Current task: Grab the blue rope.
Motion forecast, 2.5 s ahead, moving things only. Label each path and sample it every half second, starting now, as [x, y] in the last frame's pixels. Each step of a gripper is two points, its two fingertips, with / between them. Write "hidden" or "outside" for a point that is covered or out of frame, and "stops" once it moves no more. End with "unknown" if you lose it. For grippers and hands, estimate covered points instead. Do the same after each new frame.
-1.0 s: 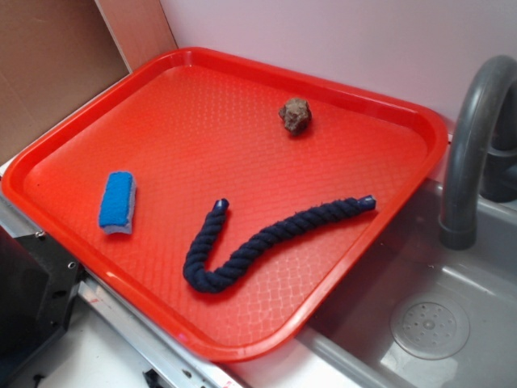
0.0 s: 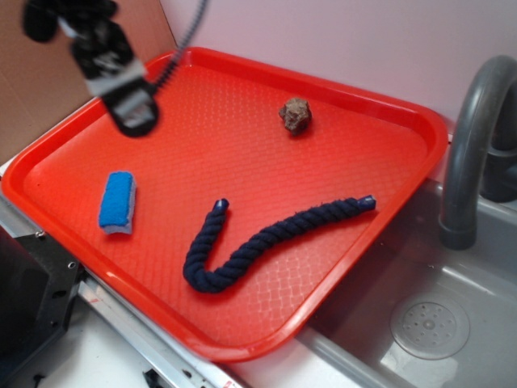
dark blue rope: [262, 239] [262, 239] [262, 239] [262, 237] [251, 218] [221, 186]
robot's right gripper: [102, 68]/[124, 109] [217, 136]/[243, 189] [247, 189]/[265, 244] [270, 210]/[288, 258] [276, 214]/[288, 239] [232, 165]/[244, 183]

